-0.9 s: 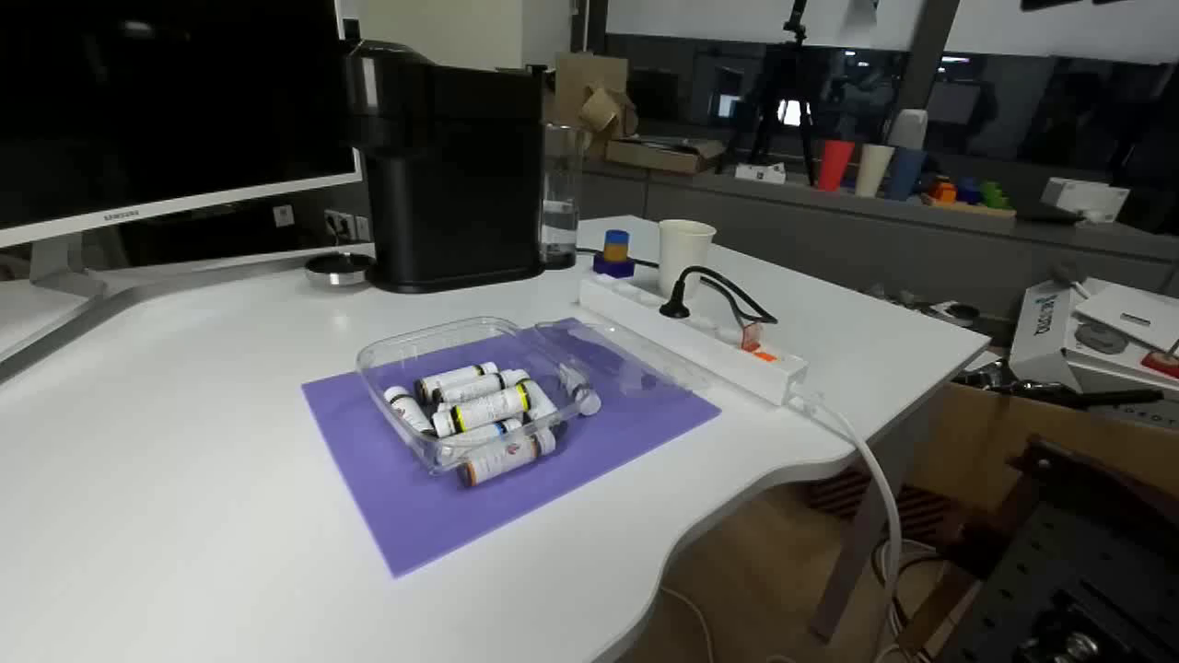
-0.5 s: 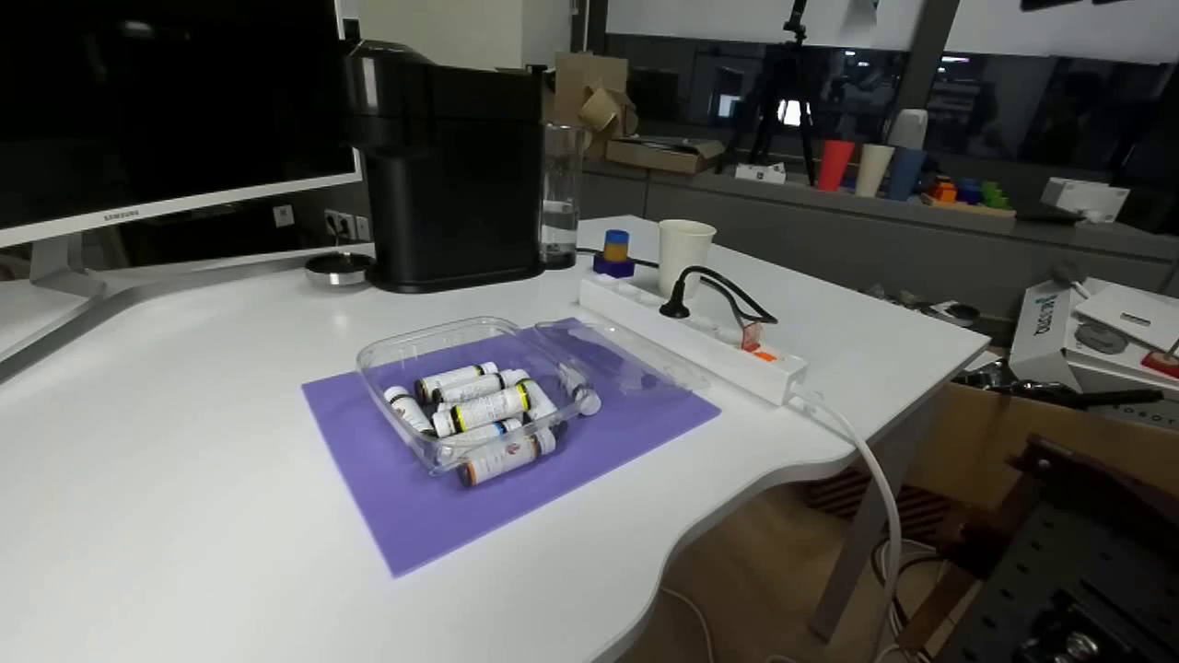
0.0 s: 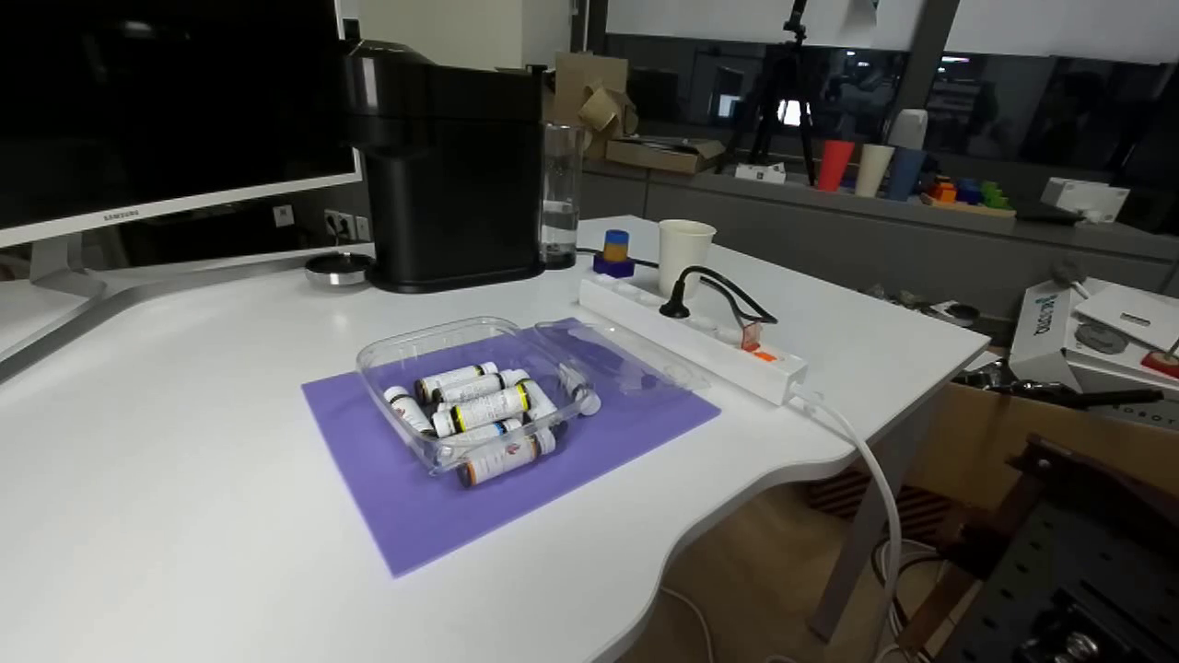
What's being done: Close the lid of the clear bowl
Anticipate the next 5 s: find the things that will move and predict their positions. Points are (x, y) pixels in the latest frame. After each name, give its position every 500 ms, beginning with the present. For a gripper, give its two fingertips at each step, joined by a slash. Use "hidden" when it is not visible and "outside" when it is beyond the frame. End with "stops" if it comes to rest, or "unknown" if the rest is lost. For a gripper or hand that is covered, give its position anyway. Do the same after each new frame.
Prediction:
black two-finger robot gripper: outside (750, 33)/(873, 63) (710, 181)/(818, 214) (696, 233)/(801, 269) (676, 240)/(772, 287) (651, 233)/(733, 296) (649, 283)/(726, 347) (642, 294)/(716, 359) (632, 321)/(703, 392) (626, 351)/(694, 419) (619, 352)/(685, 418)

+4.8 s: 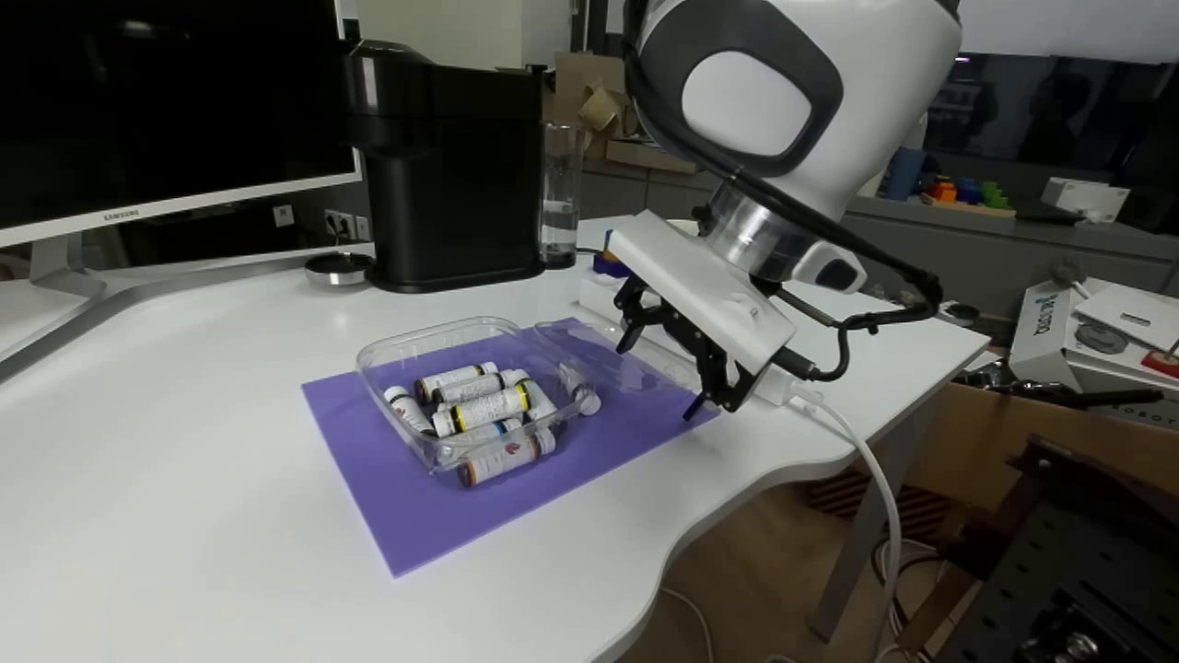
clear plastic hinged lid: (615, 357) (615, 357) (609, 354) (602, 351) (597, 336) (592, 318) (588, 300) (584, 284) (578, 272) (567, 266) (539, 290)
black two-finger robot gripper: (621, 352)/(687, 418) (616, 353)/(682, 418) (605, 345)/(670, 409) (594, 335)/(658, 400) (586, 318)/(655, 376) (579, 298)/(655, 349) (573, 278)/(654, 322) (561, 259)/(644, 287) (546, 251)/(622, 264) (524, 262)/(582, 261) (443, 268)/(494, 272)

